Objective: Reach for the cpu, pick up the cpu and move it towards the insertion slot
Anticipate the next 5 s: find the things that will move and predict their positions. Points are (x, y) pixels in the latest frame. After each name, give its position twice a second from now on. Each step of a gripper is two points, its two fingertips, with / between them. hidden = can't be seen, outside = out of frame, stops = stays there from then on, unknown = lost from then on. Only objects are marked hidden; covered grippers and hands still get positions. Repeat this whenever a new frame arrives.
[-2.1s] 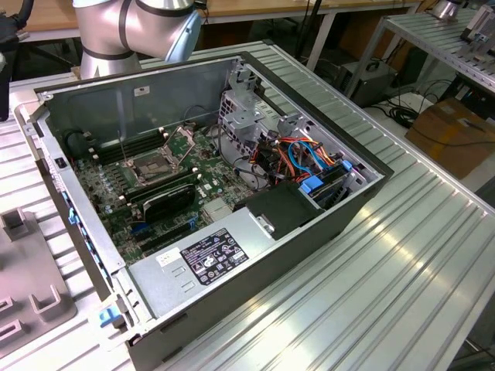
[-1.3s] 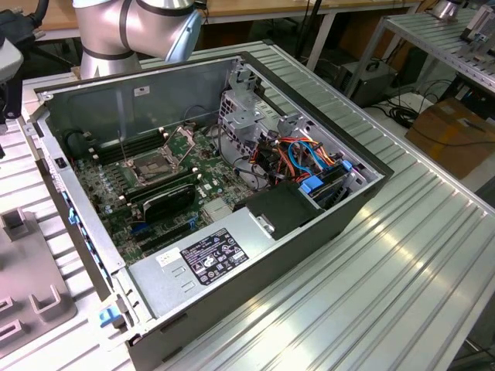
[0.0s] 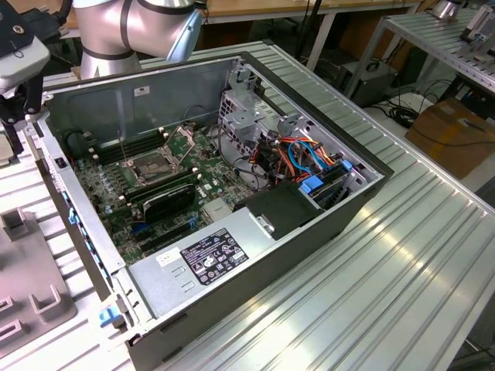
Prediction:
square silver CPU: (0, 153) (3, 151) (9, 149) (15, 147) (22, 145) (29, 143) (36, 140) (40, 139) (40, 139) (46, 137) (54, 135)
black two-finger gripper: (0, 168)/(19, 152) (0, 164)/(29, 149) (0, 161)/(37, 146) (0, 159)/(43, 145) (4, 157)/(50, 142) (7, 154)/(57, 140) (11, 152)/(64, 137) (13, 151)/(68, 136) (13, 151)/(68, 136) (20, 149)/(74, 134) (28, 146)/(81, 133)

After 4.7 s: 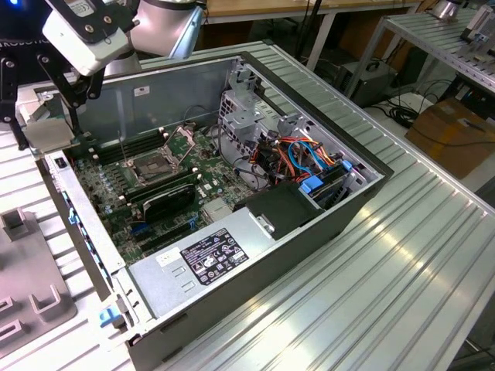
square silver CPU: (49, 136) (57, 134) (63, 132) (72, 130) (79, 128) (80, 128) (82, 127) (87, 126) (89, 125) (93, 123) (99, 120)
black two-finger gripper: (23, 148)/(77, 134) (31, 145)/(83, 132) (39, 144)/(90, 130) (48, 141)/(97, 128) (55, 140)/(104, 126) (57, 139)/(105, 126) (59, 138)/(107, 126) (64, 137)/(111, 124) (67, 136)/(113, 123) (71, 134)/(117, 122) (77, 130)/(122, 118)

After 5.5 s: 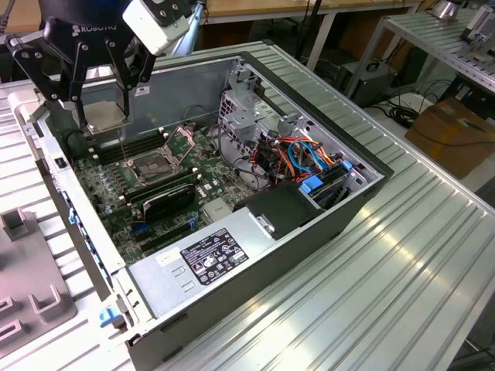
square silver CPU: (104, 117) (105, 112) (106, 108) (107, 103) (107, 98) (108, 94) (110, 90) (112, 87) (117, 85) (121, 82) (126, 80)
black two-finger gripper: (84, 127)/(127, 115) (85, 122)/(127, 111) (85, 117)/(127, 106) (86, 112)/(128, 101) (88, 107)/(128, 97) (89, 103)/(129, 93) (90, 98)/(130, 89) (93, 95)/(132, 86) (98, 92)/(137, 84) (103, 90)/(141, 81) (108, 87)/(145, 79)

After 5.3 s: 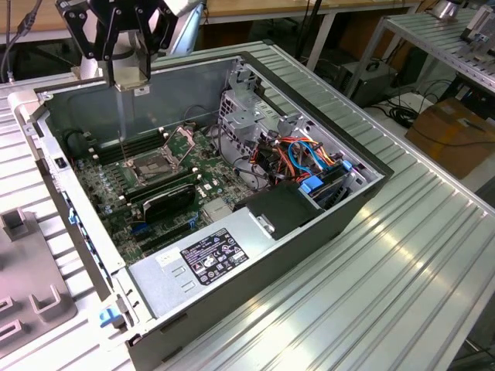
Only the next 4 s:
square silver CPU: (128, 78) (130, 76) (132, 74) (134, 72) (137, 70) (138, 68) stops
black two-finger gripper: (111, 86)/(148, 78) (113, 84)/(149, 76) (115, 81)/(151, 74) (117, 79)/(152, 72) (119, 77)/(154, 70) (121, 76)/(156, 69) stops

